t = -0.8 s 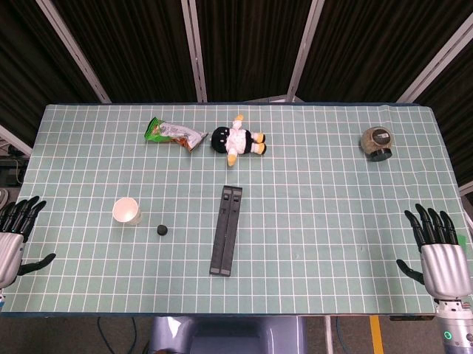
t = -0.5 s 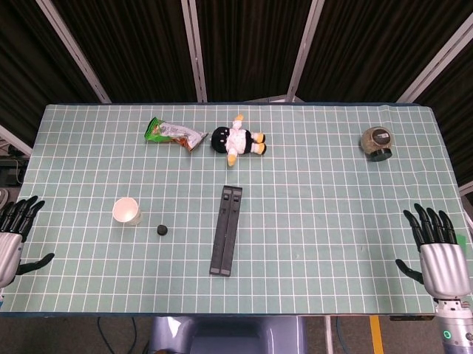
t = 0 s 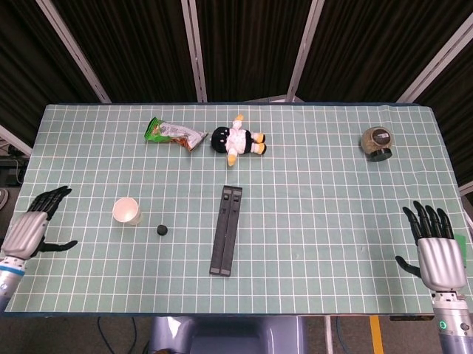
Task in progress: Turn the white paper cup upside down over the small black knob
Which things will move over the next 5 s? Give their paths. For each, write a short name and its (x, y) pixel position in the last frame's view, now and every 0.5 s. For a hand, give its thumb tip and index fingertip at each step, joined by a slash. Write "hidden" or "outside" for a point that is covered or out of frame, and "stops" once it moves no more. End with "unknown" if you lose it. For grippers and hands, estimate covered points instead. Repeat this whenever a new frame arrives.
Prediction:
white paper cup: (127, 211) (127, 211) (127, 210) (125, 205) (122, 203) (123, 203) (134, 208) (136, 207) stops
left robot hand: (77, 242)/(71, 190) (108, 230)/(104, 182) (128, 223)/(128, 191) (130, 216)/(131, 193) (125, 213)/(131, 191) (122, 213)/(135, 188) (125, 217)/(141, 182) (125, 217)/(130, 176) (116, 214)/(122, 173) (131, 217)/(137, 181) (131, 215)/(140, 187)
right robot hand: (396, 257)/(404, 208) (404, 254)/(413, 205) (406, 252)/(417, 203) (408, 252)/(420, 202) (408, 252)/(420, 202) (407, 252)/(419, 203) (407, 252)/(419, 203) (406, 252)/(416, 204) (407, 251)/(420, 203) stops

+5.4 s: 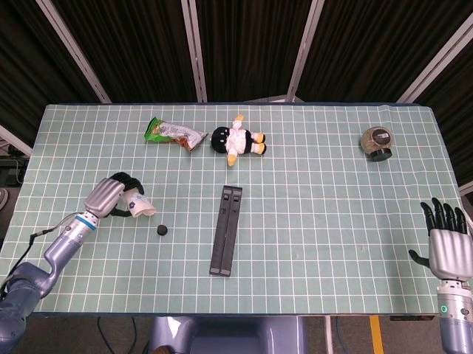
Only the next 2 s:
white paper cup: (138, 204) (146, 217) hidden (166, 234) (166, 234)
left robot hand: (131, 214)/(143, 192) (142, 224)/(160, 207) (154, 232)/(171, 219) (165, 235)/(182, 218) (146, 222)/(168, 204)

